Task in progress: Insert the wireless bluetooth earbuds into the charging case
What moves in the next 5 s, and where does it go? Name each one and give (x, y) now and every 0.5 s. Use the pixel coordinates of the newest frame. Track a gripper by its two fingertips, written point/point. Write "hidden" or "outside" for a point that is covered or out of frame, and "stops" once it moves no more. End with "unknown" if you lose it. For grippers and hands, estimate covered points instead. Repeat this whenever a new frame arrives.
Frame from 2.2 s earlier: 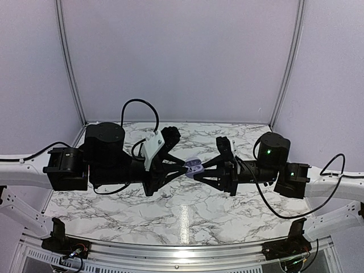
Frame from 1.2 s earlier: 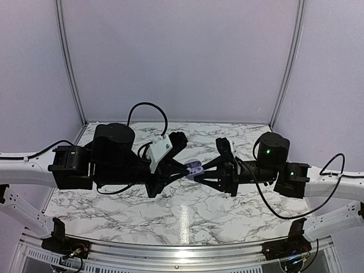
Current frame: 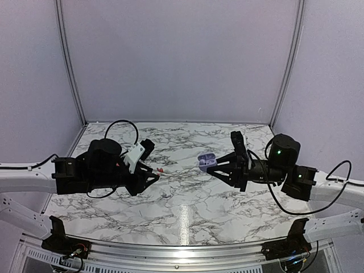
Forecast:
purple charging case: (208, 163) (210, 163) (210, 168) (210, 168) (210, 168) (210, 168) (210, 168) (209, 163) (204, 153) (200, 150) (196, 151)
purple earbud: (202, 163) (205, 163) (205, 168) (205, 168) (205, 168) (205, 169) (205, 169) (204, 163) (199, 154) (195, 150) (191, 151)
purple earbud: (166, 196) (166, 196) (166, 196) (167, 196) (167, 196) (168, 196) (166, 195) (165, 177) (169, 164) (180, 157) (186, 157)
robot's left gripper: (152, 171)/(159, 177) (150, 198)/(157, 205) (159, 201)/(163, 208) (161, 195)/(164, 202) (166, 194)/(169, 199) (167, 195)/(168, 198) (163, 196)/(164, 199) (161, 179)/(162, 181) (164, 163)/(166, 164) (178, 157)/(179, 157) (181, 158)/(183, 157)
robot's right gripper: (208, 170)/(208, 165) (211, 170)/(211, 165) (211, 175)/(211, 170) (211, 176)/(211, 171) (211, 176)/(211, 171) (211, 176)/(211, 171) (211, 176)/(211, 171) (211, 169)/(212, 164) (202, 161)/(204, 156) (198, 156)/(202, 150) (194, 158)/(198, 152)

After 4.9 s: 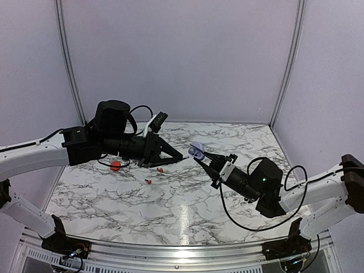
purple charging case: (197, 151) (194, 154) (193, 155) (192, 155) (192, 155) (192, 157) (191, 158) (191, 157) (191, 157) (187, 178) (185, 188)
purple earbud: (192, 151) (189, 154) (188, 154) (188, 154) (188, 155) (187, 156) (187, 157) (186, 157) (185, 158) (182, 180) (181, 191)
purple earbud: (185, 158) (186, 157) (187, 158) (188, 159) (189, 159) (188, 159) (188, 159) (187, 161) (190, 162) (189, 181) (188, 190)
robot's left gripper: (181, 159)/(182, 158) (182, 157)/(183, 156) (183, 160)/(185, 158) (185, 161)/(187, 160) (185, 162)/(187, 159) (183, 160)/(185, 158) (182, 161)/(185, 158) (180, 160)/(185, 154) (156, 146)/(167, 147) (161, 160)/(167, 188) (181, 170)/(185, 204)
robot's right gripper: (195, 157)/(199, 152) (190, 163)/(193, 157) (191, 161)/(194, 155) (190, 161)/(194, 156) (190, 162)/(194, 156) (190, 163)/(193, 158) (189, 163)/(193, 158) (189, 163)/(192, 158) (189, 165)/(192, 159) (187, 188)/(187, 181) (186, 197)/(186, 191)

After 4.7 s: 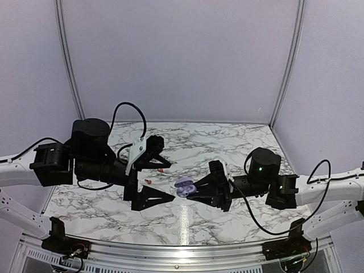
robot's left gripper: (171, 167)/(175, 200) (182, 170)/(187, 202) (180, 166)/(188, 195) (181, 166)/(189, 193) (179, 160)/(190, 185) (178, 157)/(187, 189) (182, 176)/(182, 210) (183, 174)/(186, 203) (183, 174)/(188, 201) (184, 175)/(191, 198) (185, 173)/(193, 195)
robot's right gripper: (187, 196)/(187, 190) (186, 197)/(186, 191) (186, 199)/(186, 193) stops

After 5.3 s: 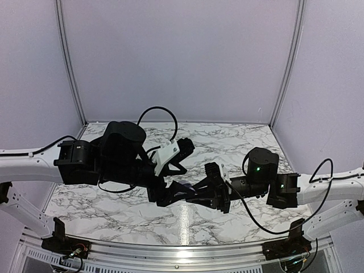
purple charging case: (184, 190) (186, 190) (187, 186) (190, 179) (187, 180) (189, 184) (185, 184) (182, 184) hidden (202, 151) (203, 152)
purple earbud: hidden (191, 192) (191, 188) (194, 180) (191, 181) hidden hidden hidden hidden hidden hidden
robot's left gripper: (186, 171)/(195, 192) (188, 165)/(198, 184) (187, 159)/(195, 183) (168, 157)/(174, 183) (182, 177)/(183, 206) (184, 181)/(185, 210) (180, 177)/(183, 208) (182, 177)/(184, 206) (183, 178)/(186, 202) (148, 138)/(166, 164) (124, 136)/(146, 143)
robot's right gripper: (186, 201)/(185, 194) (187, 200)/(186, 193) (186, 195)/(186, 188) (191, 188)/(191, 181) (188, 189)/(188, 182) (189, 190)/(188, 184) (185, 188)/(184, 183) (182, 190)/(181, 185) (183, 190)/(182, 186) (197, 155)/(198, 154) (202, 155)/(204, 155)

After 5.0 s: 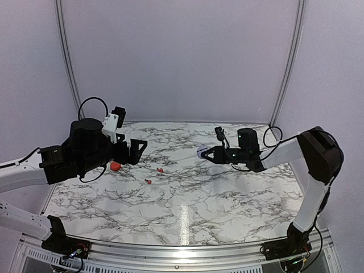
purple charging case: (203, 152) (202, 157) (201, 160) stops
red charging case: (115, 165) (115, 165) (115, 165) (115, 165) hidden hidden (124, 164) (126, 167) (142, 168) (155, 176) (162, 192)
robot's left gripper: (124, 136)/(146, 143) (118, 143)/(138, 141) (108, 148)/(127, 142) (97, 158)/(116, 150) (101, 170)/(118, 163) (111, 168)/(124, 164) (117, 164)/(127, 162) (122, 166)/(131, 165) (139, 162)/(149, 162) (157, 172)/(164, 174) (167, 190)/(170, 194)
robot's right gripper: (202, 155)/(204, 155) (201, 159)/(203, 159) (201, 160)/(206, 161) (209, 151)/(219, 153) (217, 138)/(229, 138) (220, 133)/(232, 132) (219, 133)/(232, 132) (218, 135)/(230, 133) (205, 151)/(215, 141) (191, 177)/(196, 155) (181, 201)/(181, 174)

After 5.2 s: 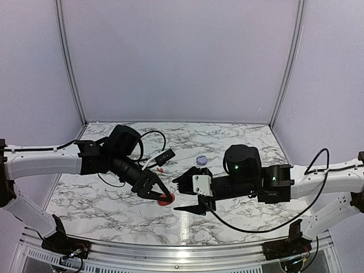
red charging case: (166, 199) (168, 205) (169, 209) (174, 195) (178, 183) stops
robot's left gripper: (171, 197)/(172, 200) (176, 206)/(177, 209) (176, 208)/(177, 211) (166, 177)/(169, 190) (154, 178)/(158, 198) (168, 177)/(170, 196) (172, 182)/(173, 190) (172, 183)/(173, 189) (172, 184)/(173, 190) stops
robot's right gripper: (175, 209)/(173, 183) (173, 215)/(171, 199) (173, 214)/(171, 204) (174, 205)/(174, 201) (181, 185)/(181, 180) (180, 187)/(180, 182) (180, 188)/(180, 182) (181, 195)/(181, 179) (179, 193)/(178, 183) (178, 193)/(178, 183) (178, 192)/(178, 186)

